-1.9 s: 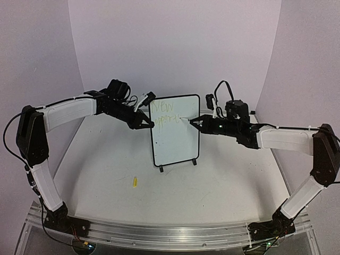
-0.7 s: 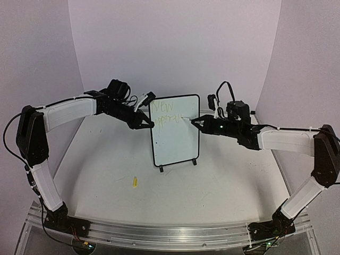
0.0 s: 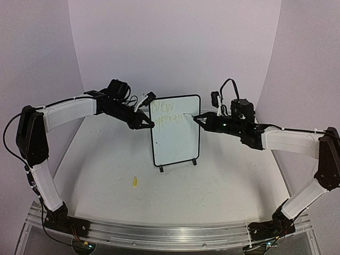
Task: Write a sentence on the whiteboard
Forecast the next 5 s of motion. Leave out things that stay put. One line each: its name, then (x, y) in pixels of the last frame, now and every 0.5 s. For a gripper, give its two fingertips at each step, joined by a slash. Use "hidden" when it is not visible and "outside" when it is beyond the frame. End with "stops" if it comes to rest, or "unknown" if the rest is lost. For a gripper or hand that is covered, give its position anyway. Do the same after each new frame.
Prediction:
white marker pen: (194, 117) (194, 120) (194, 122) (194, 120) (194, 117) (196, 120) (197, 123) (199, 122) stops
right gripper: (193, 120)/(194, 117) (193, 122)/(194, 119) (193, 124)/(193, 121) (193, 122)/(193, 120) (194, 120)/(194, 117) (194, 123)/(195, 120) (196, 125)/(196, 122) (198, 124)/(198, 121) stops

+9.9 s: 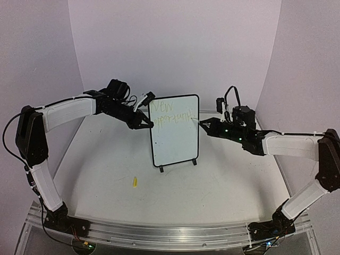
white marker pen: (200, 122) (204, 119) (208, 116) (208, 118) (206, 123) (205, 121) (205, 120) (205, 120) (205, 122) (205, 124) (207, 118)
right gripper: (199, 124)/(200, 121) (203, 121)/(203, 118) (207, 119)/(207, 116) (207, 120)/(208, 117) (205, 125)/(205, 123) (204, 123)/(205, 121) (204, 122)/(204, 120) (203, 122)/(204, 120) (204, 124)/(204, 121) (204, 126)/(204, 123) (206, 120)/(207, 117)

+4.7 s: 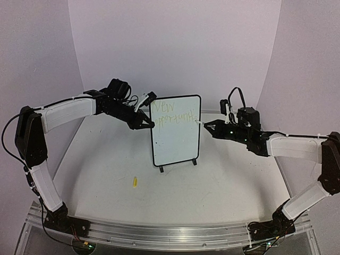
white marker pen: (205, 124) (207, 117) (205, 118) (206, 117) (206, 117) (205, 120) (207, 120) (206, 119) (204, 120) (206, 121) (207, 120)
right gripper: (204, 126)/(205, 124) (206, 119)/(207, 117) (203, 120)/(204, 117) (205, 119)/(205, 116) (205, 119)/(206, 117) (204, 122)/(205, 119) (205, 122)/(206, 119) (205, 121)/(206, 118) (203, 122)/(204, 119) (205, 123)/(206, 121) (206, 122)/(207, 120)

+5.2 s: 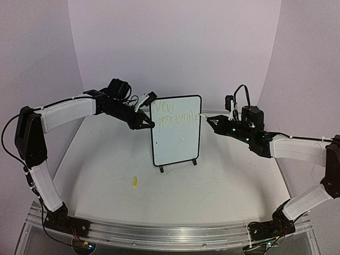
white marker pen: (208, 118) (208, 119) (207, 121) (207, 122) (206, 127) (203, 122) (186, 135) (167, 146) (164, 141) stops
right gripper: (207, 120)/(207, 117) (207, 121)/(207, 118) (206, 123)/(206, 120) (206, 124)/(207, 122) (205, 130)/(206, 127) (202, 124)/(203, 121) (184, 137)/(185, 134) (166, 148)/(167, 145) (163, 144)/(164, 141) stops

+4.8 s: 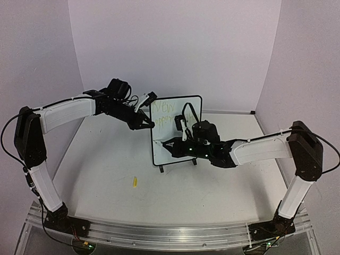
white marker pen: (163, 143) (165, 141) (167, 138) (167, 143) (169, 143) (171, 142) (171, 141) (170, 141) (171, 139) (172, 137) (175, 137)
right gripper: (162, 146)/(163, 143) (164, 144)/(164, 141) (166, 141)/(167, 138) (166, 145)/(166, 143) (168, 145)/(168, 143) (170, 144)/(170, 141) (169, 143)/(170, 141) (169, 143)/(170, 140) (170, 141)/(170, 138) (171, 139)/(172, 136) (174, 139)/(175, 136)

